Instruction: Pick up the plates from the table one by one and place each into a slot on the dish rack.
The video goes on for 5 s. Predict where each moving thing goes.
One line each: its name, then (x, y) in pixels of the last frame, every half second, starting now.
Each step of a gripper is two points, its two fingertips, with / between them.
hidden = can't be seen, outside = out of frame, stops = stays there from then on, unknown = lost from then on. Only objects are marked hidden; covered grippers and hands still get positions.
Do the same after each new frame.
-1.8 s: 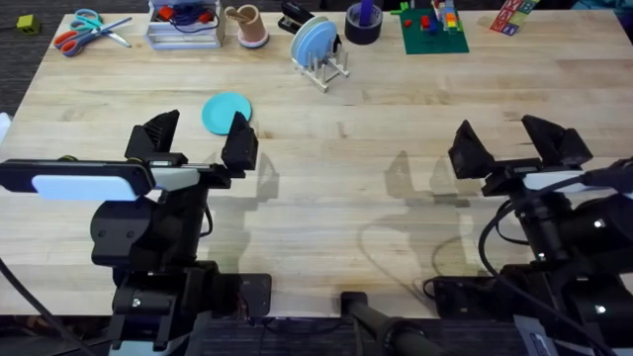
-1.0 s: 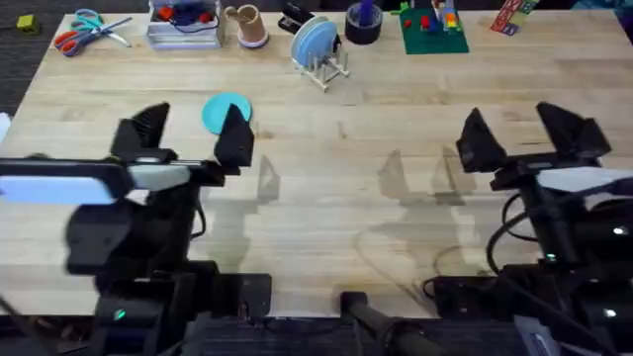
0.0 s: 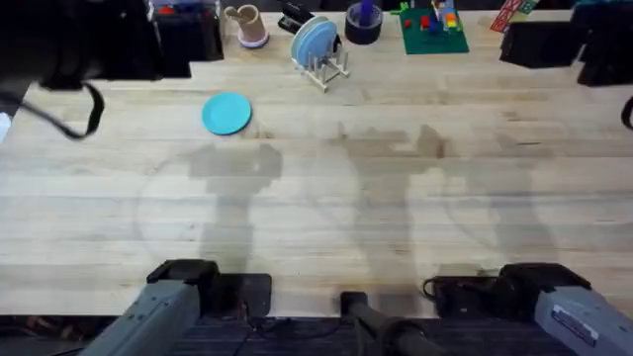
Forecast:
robot's left gripper: (123, 40)/(199, 39) (150, 49)/(216, 48) (183, 48)/(183, 48) (165, 63)/(165, 63) (176, 81)/(176, 81) (187, 97)/(187, 97) (208, 101)/(208, 101) (212, 104)/(212, 104) stops
robot's right gripper: (513, 40)/(585, 37) (495, 50)/(560, 48) (495, 50)/(560, 48) (495, 50)/(559, 48) (495, 51)/(559, 48) stops

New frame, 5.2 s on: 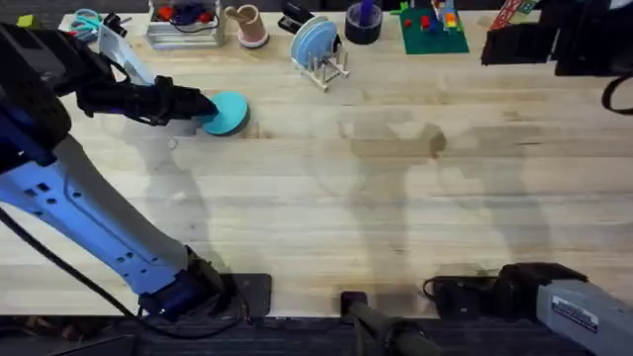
robot's right gripper: (491, 54)/(553, 54) (451, 41)/(497, 59) (384, 51)/(426, 71) (342, 55)/(378, 78) (305, 64)/(338, 87) (300, 76)/(328, 102) (282, 81)/(310, 105) (270, 89)/(296, 112) (268, 88)/(296, 112) (243, 82)/(272, 107) (215, 91)/(248, 114)

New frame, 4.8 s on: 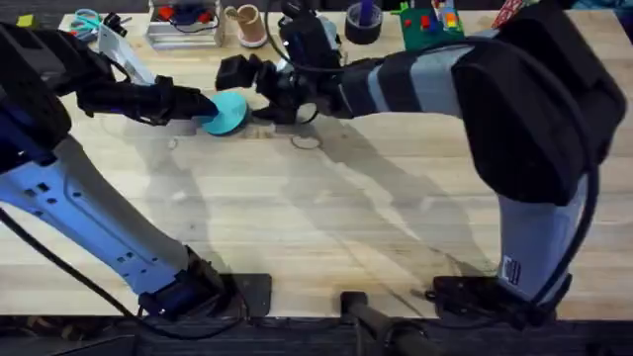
teal plate: (223, 113) (223, 113) (223, 111) (221, 110) (220, 110) (226, 105) (241, 76) (281, 47) (366, 37) (403, 39) (403, 24)
robot's left gripper: (213, 107)/(213, 107) (213, 107)/(213, 107) (213, 106)/(213, 106) (211, 105)/(211, 105) (211, 105)/(211, 105) (212, 110)/(212, 110) (192, 81)/(192, 81) (202, 53)/(202, 53) (218, 51)/(218, 51) (211, 53)/(230, 59) (190, 47)/(247, 64)
robot's right gripper: (223, 87)/(255, 111) (210, 92)/(243, 115) (211, 95)/(237, 113) (231, 111)/(231, 111) (231, 111)/(231, 111) (235, 108)/(235, 108) (247, 62)/(247, 62) (291, 47)/(291, 47) (389, 22)/(389, 22) (418, 36)/(418, 36) (442, 24)/(442, 24)

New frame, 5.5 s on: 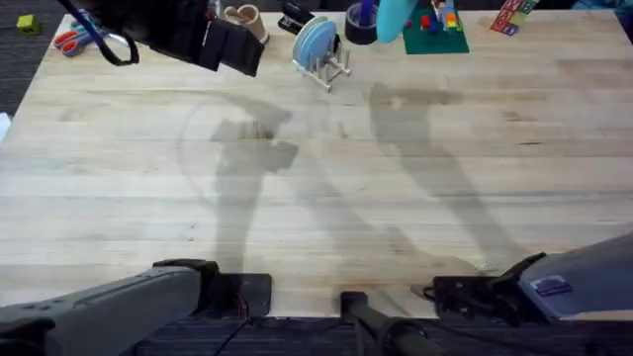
teal plate: (397, 5) (389, 2) (374, 5) (353, 2) (338, 13) (336, 37) (336, 44) (333, 46) (332, 50) stops
robot's right gripper: outside outside outside outside outside (355, 24)/(355, 24) (353, 35)/(353, 35) (344, 41)/(345, 42) (348, 44)/(349, 44) stops

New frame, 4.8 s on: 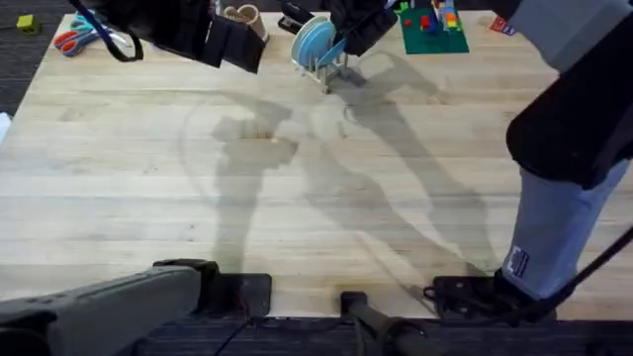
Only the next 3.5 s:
robot's right gripper: (350, 44)/(350, 44) (349, 43)/(350, 44) (349, 46)/(349, 46) (351, 46)/(352, 46) (346, 40)/(357, 55) (340, 32)/(364, 64) (340, 32)/(371, 66) (341, 14)/(389, 32)

